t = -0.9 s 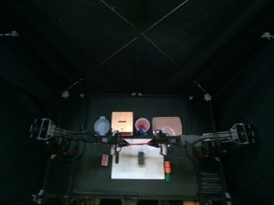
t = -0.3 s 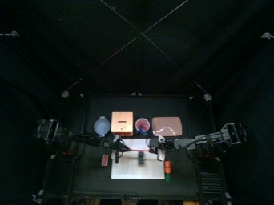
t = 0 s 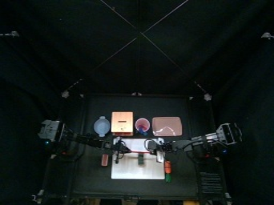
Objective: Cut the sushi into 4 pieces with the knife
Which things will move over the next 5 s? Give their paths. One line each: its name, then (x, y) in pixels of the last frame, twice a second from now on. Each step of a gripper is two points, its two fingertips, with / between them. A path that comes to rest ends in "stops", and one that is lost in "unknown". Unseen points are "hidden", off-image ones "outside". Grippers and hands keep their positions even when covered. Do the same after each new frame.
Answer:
red knife: (140, 152) (141, 153) (142, 154) (141, 155) (141, 156) (142, 152) (142, 153) (142, 157) (141, 158) (142, 160) (142, 157)
sushi piece with green centre: (141, 154) (141, 155) (141, 155) (141, 154) (141, 153) (141, 150) stops
left gripper: (131, 151)/(131, 153) (132, 151)/(132, 153) (133, 152)/(133, 154) (132, 154)/(132, 156) (133, 154)/(132, 156) (133, 151)/(133, 153) (133, 152)/(133, 154) (133, 156)/(132, 157) stops
right gripper: (150, 152)/(150, 154) (150, 153)/(150, 155) (151, 154)/(151, 155) (150, 155)/(151, 157) (150, 155)/(150, 157) (150, 152)/(151, 154) (151, 153)/(151, 155) (151, 157)/(151, 159) (150, 159)/(151, 160) (151, 159)/(152, 160) (151, 156)/(151, 158)

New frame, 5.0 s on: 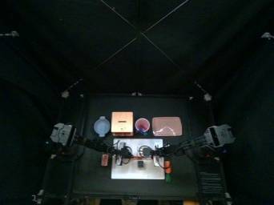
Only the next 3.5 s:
red knife: (142, 157) (142, 155) (142, 156) (141, 162) (141, 163) (142, 163) (142, 162) (142, 160)
left gripper: (134, 156)/(133, 158) (134, 153)/(133, 155) (133, 155)/(132, 156) (132, 160)/(132, 162) (132, 162)/(132, 163) (133, 162)/(133, 164) (133, 161)/(133, 163) (134, 159)/(133, 161)
right gripper: (151, 156)/(151, 158) (151, 154)/(151, 155) (151, 156)/(152, 158) (151, 161)/(151, 163) (150, 162)/(151, 164) (151, 163)/(151, 164) (151, 161)/(151, 163) (151, 159)/(151, 161)

